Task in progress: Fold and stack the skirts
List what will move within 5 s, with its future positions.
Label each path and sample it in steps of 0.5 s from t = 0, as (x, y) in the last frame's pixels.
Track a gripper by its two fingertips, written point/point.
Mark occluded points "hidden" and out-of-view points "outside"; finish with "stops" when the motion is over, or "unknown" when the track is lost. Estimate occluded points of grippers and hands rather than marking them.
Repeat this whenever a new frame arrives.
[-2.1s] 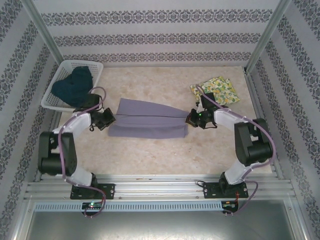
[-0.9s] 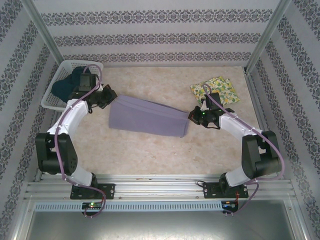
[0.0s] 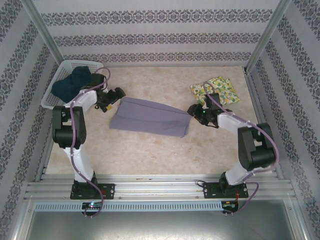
purple skirt: (149, 118) (149, 118) (149, 116) (149, 114) (149, 113) stops
robot's left gripper: (111, 107)/(123, 97) (119, 115)/(130, 104) (123, 115)/(134, 105) (123, 110)/(135, 100) (157, 110)/(166, 100) (164, 110)/(173, 102) (147, 99)/(155, 90) (116, 111)/(124, 108) (120, 115)/(125, 112) (124, 105)/(124, 105) (125, 104)/(125, 104)
robot's right gripper: (189, 112)/(195, 117) (170, 117)/(183, 122) (165, 111)/(177, 115) (162, 97)/(174, 104) (163, 93)/(173, 101) (172, 96)/(181, 105) (185, 99)/(194, 107) (181, 96)/(190, 104) (165, 102)/(175, 109) (166, 107)/(176, 114) (179, 95)/(183, 100)

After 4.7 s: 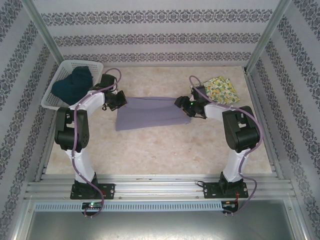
purple skirt: (151, 113) (151, 112) (151, 111) (151, 110) (151, 110) (151, 110) (154, 110) (160, 109) (158, 115) (157, 115) (155, 115)
robot's left gripper: (124, 104)/(125, 104) (125, 104)/(125, 104) (123, 99)/(124, 98) (124, 91)/(128, 85) (124, 105)/(136, 95) (123, 120)/(136, 111) (123, 121)/(136, 112) (131, 122)/(143, 113) (129, 123)/(142, 115) (126, 123)/(139, 116) (126, 123)/(139, 116)
robot's right gripper: (176, 104)/(182, 110) (179, 98)/(184, 103) (178, 98)/(184, 103) (166, 99)/(171, 103) (187, 106)/(197, 113) (183, 110)/(189, 113) (184, 110)/(184, 110) (187, 97)/(187, 97) (198, 114)/(208, 121) (189, 114)/(198, 120) (178, 116)/(182, 119)

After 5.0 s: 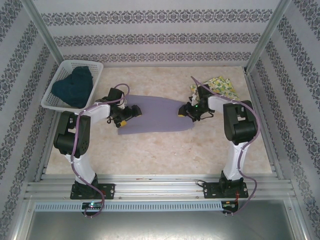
purple skirt: (155, 115) (152, 113) (142, 109) (153, 113) (160, 116) (155, 116) (151, 116) (148, 116) stops
robot's left gripper: (126, 123)/(139, 116) (126, 123)/(140, 115) (118, 115)/(130, 106) (127, 123)/(137, 113) (142, 131)/(153, 121) (147, 128)/(156, 118) (136, 117)/(143, 107) (126, 124)/(133, 111) (116, 122)/(125, 110) (122, 117)/(127, 112) (127, 112)/(129, 111)
robot's right gripper: (178, 116)/(183, 119) (176, 109)/(176, 109) (156, 98)/(157, 98) (176, 112)/(177, 113) (189, 112)/(190, 113) (156, 110)/(156, 110) (161, 113)/(162, 113) (143, 112)/(148, 113) (134, 99)/(149, 103) (145, 97)/(152, 92) (134, 107)/(135, 101)

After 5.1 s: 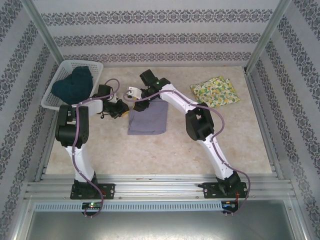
purple skirt: (147, 116) (148, 115) (148, 115) (148, 115) (148, 115) (149, 115) (149, 115) (149, 117) (151, 120) (151, 121) (151, 123)
robot's left gripper: (127, 112)/(129, 111) (128, 111)/(131, 109) (131, 110)/(131, 110) (133, 99)/(133, 99) (139, 102)/(141, 100) (112, 98)/(125, 90) (135, 115)/(145, 109) (142, 124)/(146, 121) (133, 114)/(140, 112) (143, 126)/(150, 122) (139, 135)/(147, 131)
robot's right gripper: (134, 108)/(135, 102) (138, 110)/(138, 104) (139, 108)/(139, 106) (142, 103)/(142, 103) (142, 102)/(143, 102) (144, 97)/(153, 85) (159, 94)/(170, 87) (153, 102)/(157, 97) (164, 123)/(176, 121) (160, 117)/(173, 116) (161, 119)/(171, 120)

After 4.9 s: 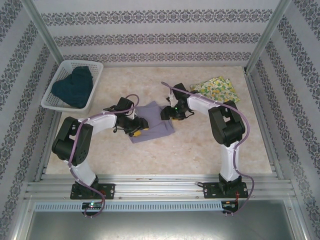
purple skirt: (151, 122) (150, 124) (150, 123) (158, 114) (177, 95) (197, 85) (212, 87) (214, 91) stops
dark blue denim skirt: (74, 88) (74, 88) (74, 88) (74, 88) (74, 88) (74, 88) (74, 88) (74, 88) (74, 88) (75, 86) (84, 73)
robot's left gripper: (140, 133)/(148, 129) (139, 135)/(146, 131) (139, 135)/(147, 131) (140, 127)/(150, 120) (129, 105)/(142, 97) (122, 105)/(136, 97) (118, 106)/(133, 97) (106, 105)/(122, 96) (81, 94)/(98, 86) (63, 85)/(77, 78) (66, 62)/(67, 61)
robot's right gripper: (163, 119)/(171, 120) (160, 119)/(170, 120) (153, 126)/(159, 127) (165, 115)/(165, 115) (184, 91)/(185, 91) (200, 79)/(201, 78) (220, 85)/(220, 85) (226, 79)/(241, 74) (213, 71)/(227, 77) (171, 83)/(186, 85) (177, 79)/(193, 82)

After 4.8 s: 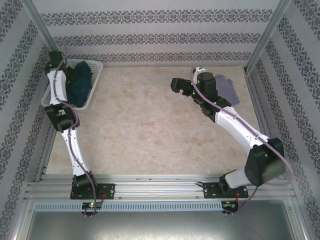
dark blue denim skirt: (75, 85) (97, 56) (151, 108) (163, 122) (163, 121) (163, 121) (166, 120) (162, 105) stops
robot's left gripper: (70, 80)/(71, 79) (78, 33)/(80, 32) (143, 99)/(152, 98) (122, 111)/(138, 105) (100, 124)/(113, 112) (100, 126)/(112, 114) (101, 124)/(113, 112) (108, 104)/(119, 97) (128, 99)/(137, 106) (132, 102)/(138, 110) (140, 104)/(141, 104)
robot's right gripper: (174, 81)/(190, 83) (179, 79)/(194, 83) (180, 91)/(196, 95) (168, 117)/(184, 113) (136, 147)/(138, 135) (136, 140)/(138, 131) (139, 133)/(139, 132) (155, 78)/(155, 78) (162, 78)/(163, 78) (162, 80)/(162, 79) (165, 78)/(165, 77)

